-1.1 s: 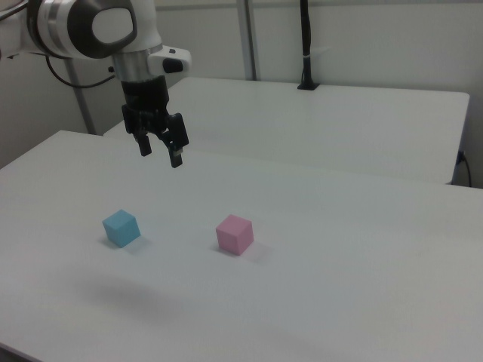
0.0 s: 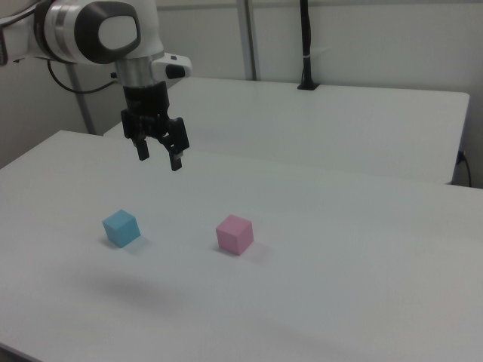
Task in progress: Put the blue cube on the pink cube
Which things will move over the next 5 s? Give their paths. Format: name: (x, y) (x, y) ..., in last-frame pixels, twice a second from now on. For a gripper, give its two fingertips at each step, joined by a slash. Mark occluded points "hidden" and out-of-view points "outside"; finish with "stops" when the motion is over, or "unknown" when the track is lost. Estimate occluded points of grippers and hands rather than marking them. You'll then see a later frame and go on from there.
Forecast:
blue cube: (122, 228) (122, 228) (122, 228) (122, 228) (122, 225) (126, 220) (165, 191) (196, 191) (222, 207) (234, 215) (232, 216)
gripper: (175, 167)/(145, 159) (164, 173)/(134, 165) (140, 181)/(113, 175) (127, 210)/(103, 205) (129, 229)/(106, 225) (127, 222)/(110, 219) (166, 183)/(146, 179) (220, 205)/(198, 200) (243, 217)/(223, 213) (239, 220)/(218, 216) (241, 197)/(212, 191)

